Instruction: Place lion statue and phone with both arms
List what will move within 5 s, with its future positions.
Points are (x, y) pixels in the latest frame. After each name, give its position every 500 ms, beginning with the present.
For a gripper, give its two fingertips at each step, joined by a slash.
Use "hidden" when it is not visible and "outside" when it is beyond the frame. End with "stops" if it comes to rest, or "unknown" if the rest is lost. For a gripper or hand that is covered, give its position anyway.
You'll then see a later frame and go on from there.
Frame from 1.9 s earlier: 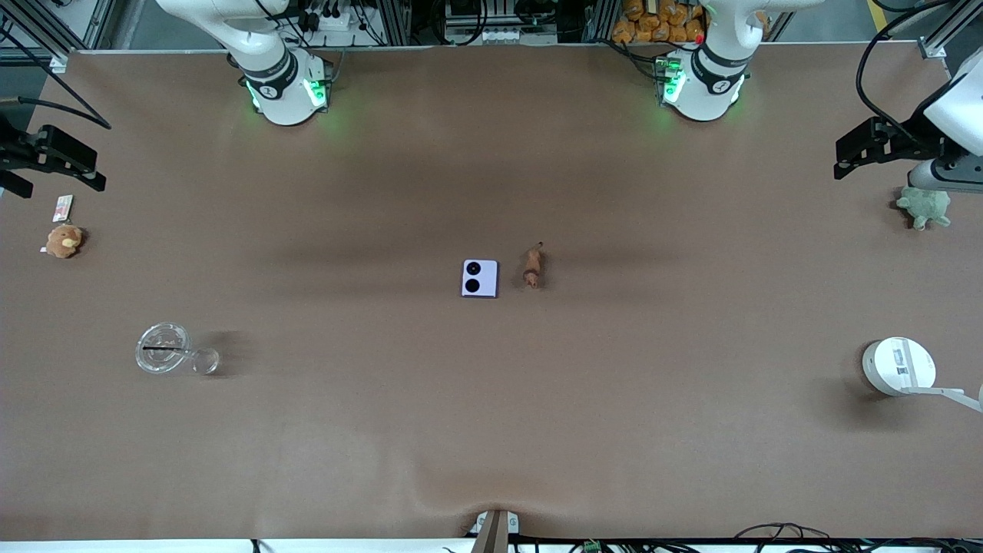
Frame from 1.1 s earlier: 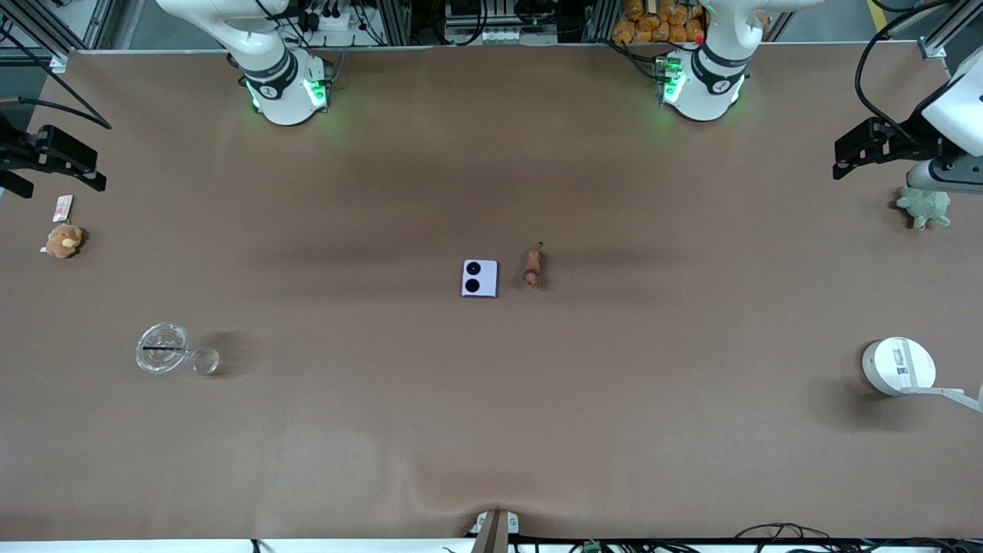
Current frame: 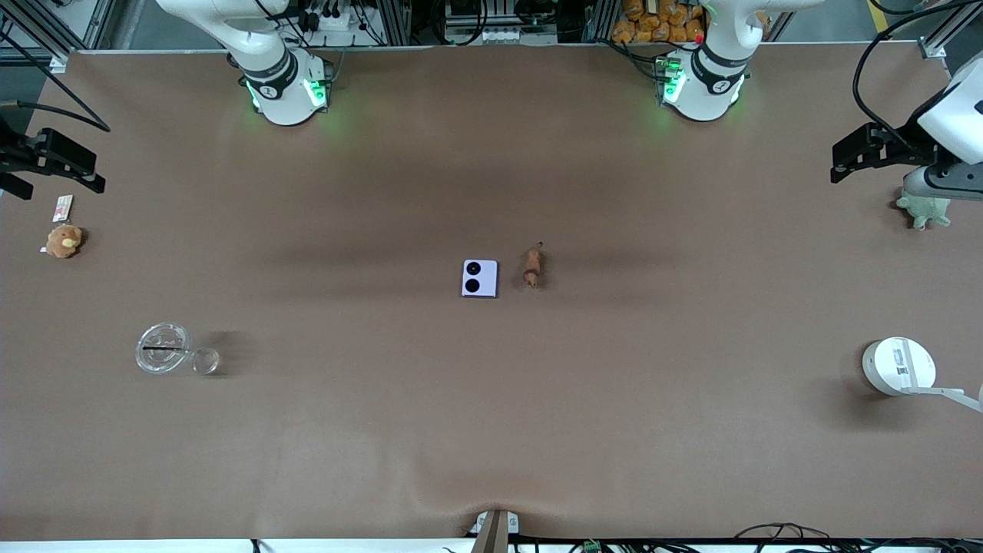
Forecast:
robot's left gripper: (835, 179)/(903, 185) (838, 180)/(905, 186) (777, 214)/(837, 223) (636, 239)/(691, 242) (536, 244)/(586, 242) (504, 253)/(549, 253) (499, 268)/(540, 270) (504, 265)/(543, 267) (508, 265)/(544, 268) (520, 267)/(535, 268) (522, 272)/(537, 273)
robot's right gripper: (34, 193)/(101, 187) (34, 193)/(101, 187) (34, 193)/(101, 187) (34, 193)/(101, 187) (36, 195)/(103, 189) (39, 198)/(105, 192) (38, 200)/(104, 194) (39, 201)/(106, 195) (51, 205)/(116, 197) (80, 217)/(142, 208) (124, 219)/(183, 207)

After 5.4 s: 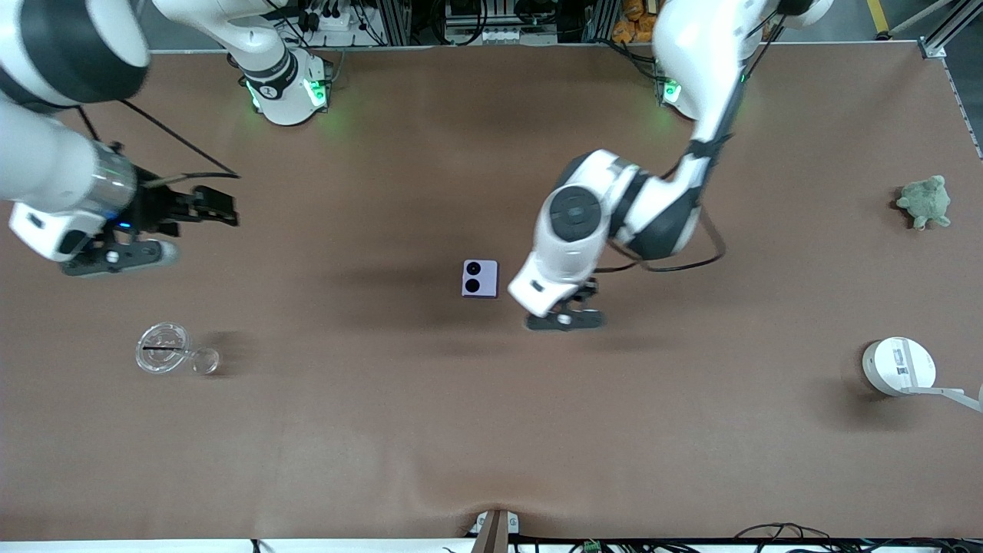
brown lion statue: hidden hidden (796, 347) (819, 350) (852, 356) (854, 357) (842, 355) (855, 351) (854, 357) stops
lavender flip phone: (479, 278) (479, 278) (479, 278) (479, 278) (479, 278) (479, 278) (479, 278) (479, 278) (475, 292) (446, 318) (397, 340)
robot's left gripper: (543, 302)/(560, 301) (651, 328)/(669, 323) (759, 350)/(779, 345) (821, 353)/(841, 350) (838, 358)/(857, 359) (850, 354)/(868, 357) (827, 352)/(844, 355) (844, 349)/(861, 352) (841, 356)/(858, 360) (842, 362)/(860, 366) (836, 363)/(861, 369)
robot's right gripper: (180, 230)/(235, 220) (289, 250)/(342, 245) (354, 281)/(401, 278) (413, 290)/(456, 290) (435, 288)/(476, 287) (456, 283)/(495, 283) (462, 279)/(501, 278) (465, 279)/(502, 278) (462, 284)/(495, 286) (432, 309)/(466, 315) (376, 335)/(409, 347)

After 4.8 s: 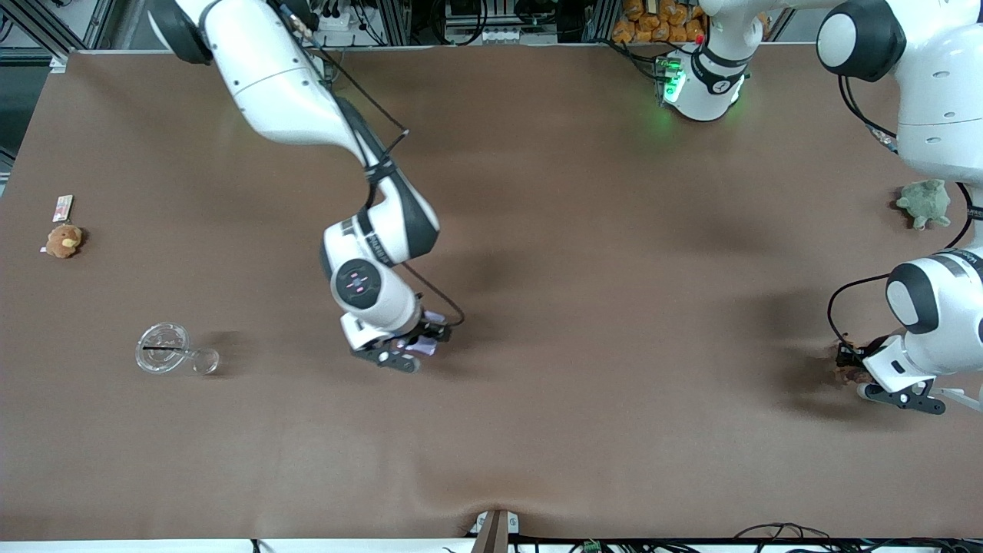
lavender flip phone: (425, 332) (368, 349) (320, 354) (279, 362) stops
robot's left gripper: (841, 364)/(859, 368) (829, 362)/(869, 371) (833, 368)/(879, 379) (847, 359)/(898, 372) (864, 325)/(921, 337) (817, 293)/(875, 299) (790, 244)/(851, 245) (829, 202)/(891, 202) (824, 178)/(890, 181) (826, 160)/(892, 163) (830, 168)/(898, 170)
robot's right gripper: (405, 327)/(438, 336) (350, 342)/(383, 354) (303, 348)/(336, 358) (260, 361)/(293, 364) (254, 363)/(287, 363) (247, 361)/(283, 362) (255, 364)/(293, 363) (233, 367)/(277, 361) (144, 355)/(202, 346) (72, 284)/(135, 273) (42, 193)/(109, 186)

